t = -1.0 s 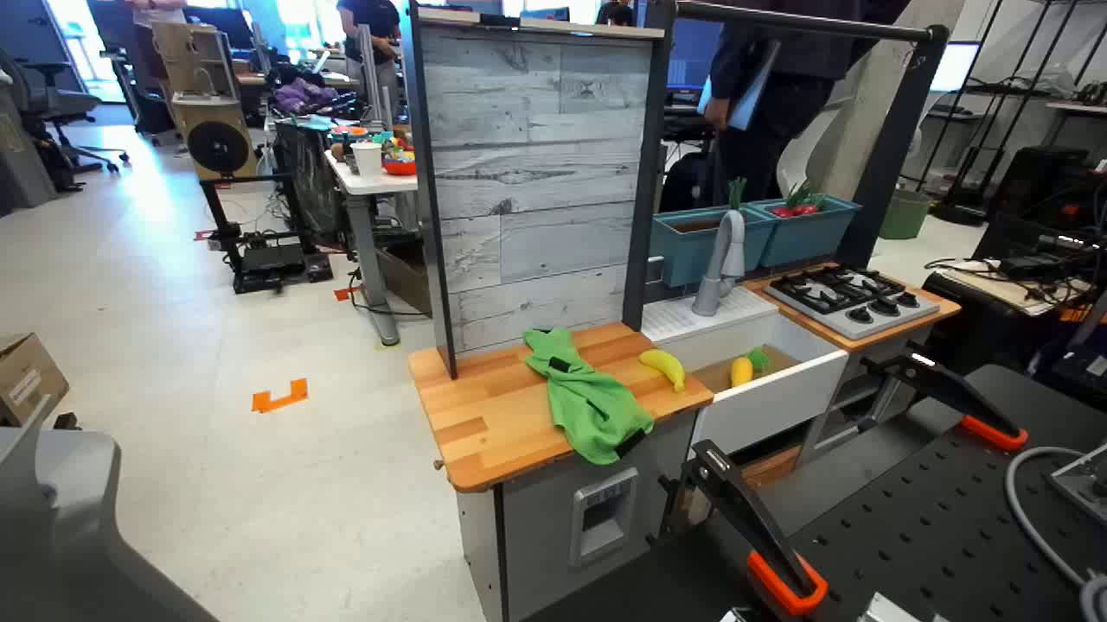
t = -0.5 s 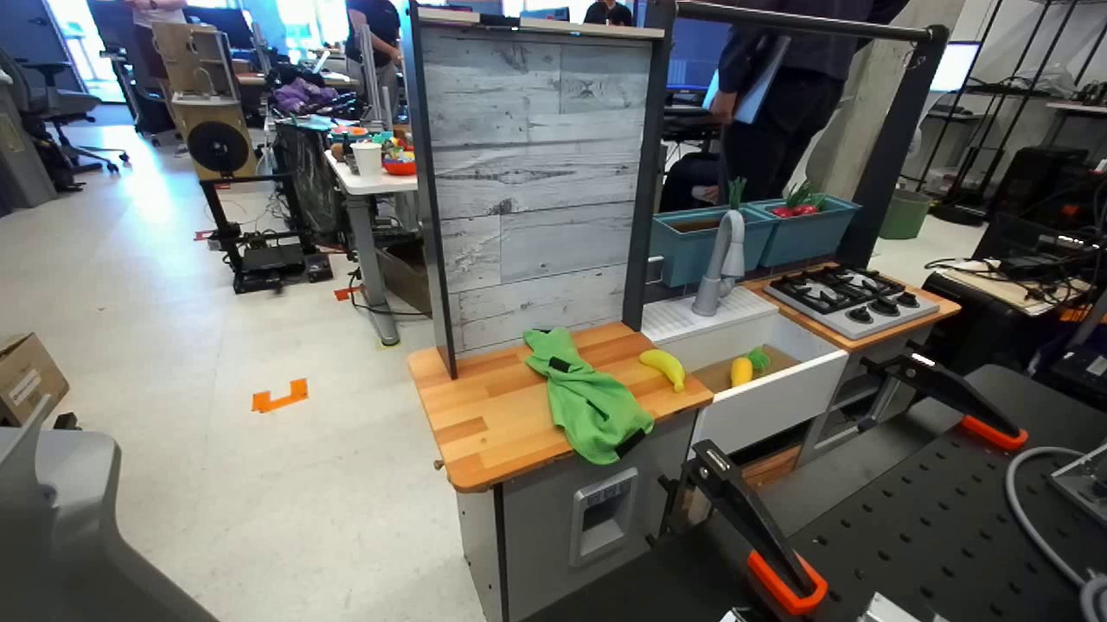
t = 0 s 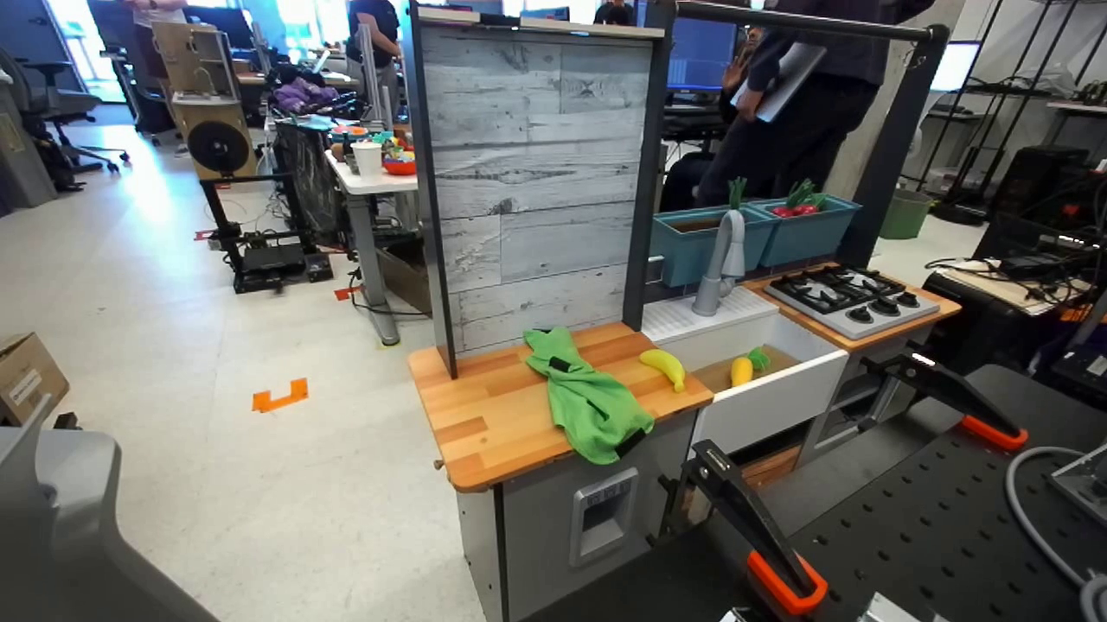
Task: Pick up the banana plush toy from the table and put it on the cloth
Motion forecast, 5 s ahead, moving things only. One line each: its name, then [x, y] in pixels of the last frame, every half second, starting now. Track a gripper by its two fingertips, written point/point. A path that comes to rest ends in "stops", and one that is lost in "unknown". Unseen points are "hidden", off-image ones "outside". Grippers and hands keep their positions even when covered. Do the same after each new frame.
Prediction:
yellow banana plush toy: [664, 366] [664, 366] [664, 366] [664, 366] [664, 366] [668, 365] [668, 355] [656, 334] [633, 322] [581, 333] [565, 354]
gripper: [883, 6]/outside [780, 144]/[714, 130] [730, 239]/[671, 232] [715, 315]/[662, 312] [707, 355]/[657, 357] [687, 367]/[659, 370] [680, 363]/[665, 364] [675, 343]/[660, 344] [638, 317]/[622, 319] [586, 328]/[569, 331] [571, 351]/[555, 356]

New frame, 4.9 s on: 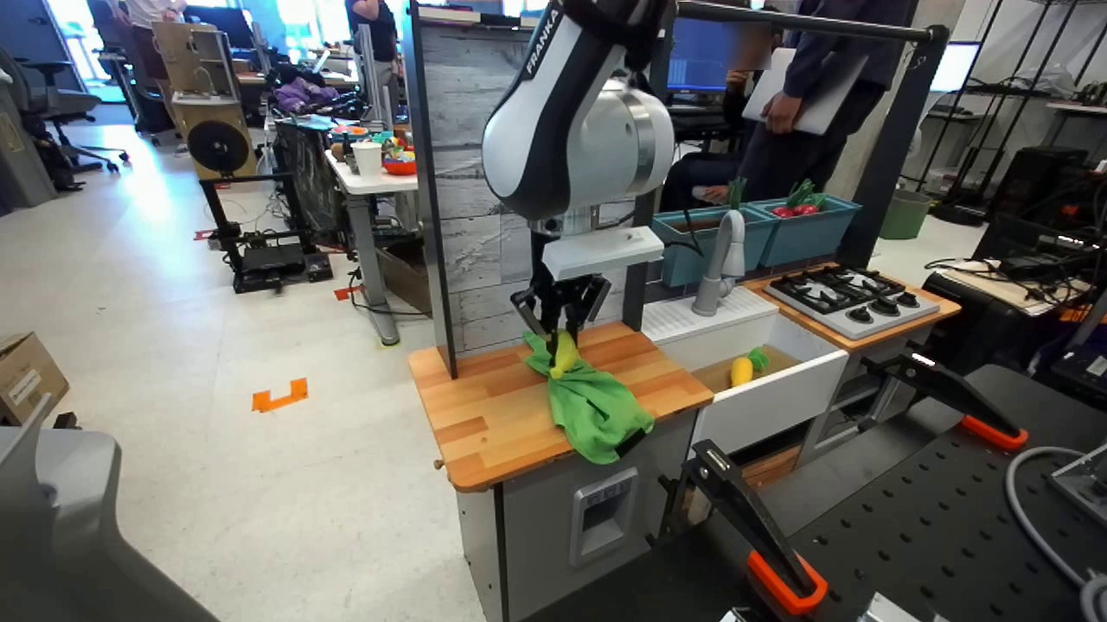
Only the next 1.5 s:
yellow banana plush toy: [564, 351] [574, 373] [570, 383] [564, 385]
gripper: [571, 348]/[554, 353] [582, 371]/[566, 377] [592, 374]/[566, 384] [599, 356]/[551, 375]

